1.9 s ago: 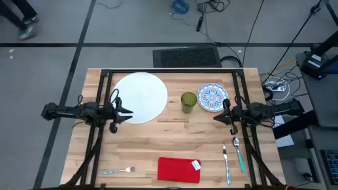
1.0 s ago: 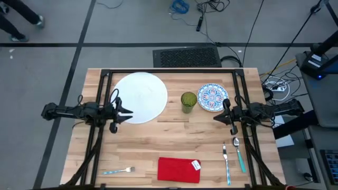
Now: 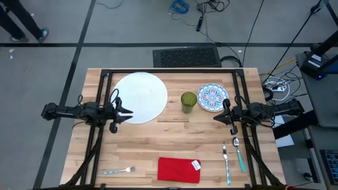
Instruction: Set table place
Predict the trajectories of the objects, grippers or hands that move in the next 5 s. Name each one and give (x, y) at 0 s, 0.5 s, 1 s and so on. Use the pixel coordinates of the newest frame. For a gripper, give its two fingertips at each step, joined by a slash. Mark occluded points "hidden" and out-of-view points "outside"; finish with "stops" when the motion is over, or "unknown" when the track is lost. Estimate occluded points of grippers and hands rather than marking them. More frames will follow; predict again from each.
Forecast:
robot's left gripper: (133, 114)/(133, 117) (133, 114)/(133, 117) (133, 114)/(133, 117) (133, 114)/(133, 117) (132, 112)/(131, 115) (123, 98)/(122, 102) (124, 85)/(124, 89) (125, 80)/(124, 83) (134, 81)/(134, 85) (143, 100)/(143, 104) (142, 112)/(142, 115)
robot's right gripper: (213, 118)/(213, 118) (213, 118)/(213, 118) (213, 118)/(213, 118) (213, 118)/(213, 118) (216, 115)/(216, 115) (225, 105)/(225, 105) (225, 92)/(225, 92) (220, 91)/(220, 91) (215, 91)/(215, 91) (198, 98)/(198, 98) (187, 107)/(188, 103)

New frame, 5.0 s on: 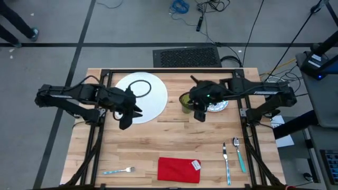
green cup: (189, 102) (189, 102) (189, 102) hidden hidden hidden (224, 73) (228, 72) stops
robot's left gripper: (142, 112)/(142, 115) (143, 116)/(144, 119) (144, 115)/(144, 118) (144, 114)/(144, 117) (142, 115)/(142, 118) (133, 111)/(134, 115) (134, 108)/(135, 112) (135, 104)/(136, 107) stops
robot's right gripper: (187, 107)/(188, 103) (186, 110)/(186, 104) (190, 112)/(189, 105) (189, 112)/(188, 108) (188, 109)/(188, 109) (206, 92)/(206, 92) (222, 73)/(222, 73) (224, 76)/(224, 76) (222, 76)/(223, 76) (224, 78)/(227, 76) (226, 74)/(231, 72)

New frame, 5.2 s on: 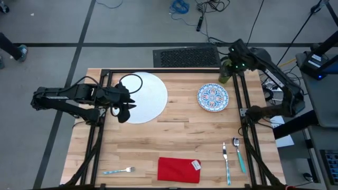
round white placemat: (139, 98) (139, 98) (139, 98) (139, 98) (139, 98) (139, 98) (139, 98) (139, 98) (139, 98) (143, 101) (158, 113)
robot's left gripper: (135, 102)/(136, 105) (134, 106)/(134, 109) (129, 120)/(129, 124) (134, 122)/(134, 127) (137, 120)/(138, 125) (139, 119)/(139, 124) (140, 119)/(140, 124) (138, 115)/(139, 120) (138, 116)/(139, 120) (146, 124)/(146, 124) (171, 132)/(171, 132)
robot's right gripper: (227, 73)/(232, 71) (215, 81)/(218, 80) (192, 108)/(192, 108) (187, 130)/(187, 130) (194, 129)/(194, 129) (194, 133)/(194, 133) (194, 132)/(194, 132) (194, 132)/(194, 132) (194, 132)/(194, 132) (193, 132)/(193, 132) (195, 130)/(195, 130)

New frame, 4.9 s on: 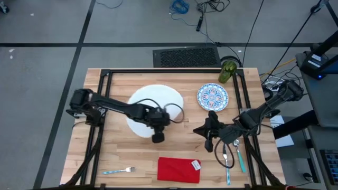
round white placemat: (155, 111) (171, 120) (172, 121) (172, 121) (173, 122) (173, 122) (173, 123) stops
robot's left gripper: (166, 129)/(166, 129) (184, 136)/(184, 136) (184, 136)/(184, 138) (170, 123)/(170, 128) (160, 118)/(160, 118) (161, 123)/(161, 123) (164, 130)/(164, 130) (168, 131)/(168, 131) (159, 124)/(159, 124) (146, 119)/(146, 119) (138, 113)/(138, 113)
robot's right gripper: (194, 131)/(194, 131) (202, 125)/(202, 125) (203, 125)/(203, 125) (203, 125)/(203, 125) (203, 125)/(203, 125) (203, 125)/(203, 125) (203, 125)/(203, 125) (203, 125)/(203, 125) (205, 130)/(205, 130) (215, 114)/(215, 114) (208, 115)/(208, 115)

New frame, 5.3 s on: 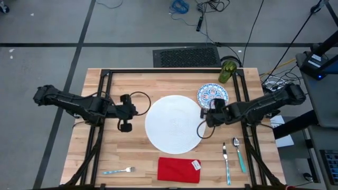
blue patterned plate: (213, 98) (213, 98) (213, 98) (213, 98) (213, 98) (213, 98) (213, 98) (213, 96) (212, 95) (203, 98) (187, 106)
robot's left gripper: (138, 113)/(138, 113) (141, 115)/(141, 115) (143, 113)/(143, 113) stops
robot's right gripper: (208, 114)/(208, 114) (215, 115)/(215, 115) (218, 115)/(218, 114) (216, 115)/(216, 111) (217, 114)/(217, 109) (214, 114)/(214, 109) (210, 112)/(211, 107) (211, 110)/(212, 106) (211, 104)/(211, 103) (202, 105)/(202, 105) (190, 116)/(190, 116)

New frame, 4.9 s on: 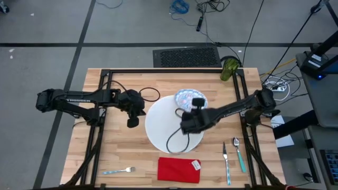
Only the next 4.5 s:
blue patterned plate: (191, 103) (174, 120) (173, 120) (173, 121) (173, 121) (173, 121) (173, 121) (173, 121) (172, 122) (170, 122)
robot's left gripper: (145, 114)/(145, 114) (136, 117)/(136, 117) (136, 117)/(136, 117) (136, 117)/(136, 117) (143, 115)/(143, 115) stops
robot's right gripper: (193, 112)/(193, 112) (180, 130)/(180, 130) (179, 133)/(178, 132) (187, 134)/(185, 130) (188, 130)/(191, 127) (198, 134)/(201, 132) (191, 120)/(193, 120) (188, 118)/(192, 118) (184, 119)/(187, 119) (183, 119)/(184, 119)

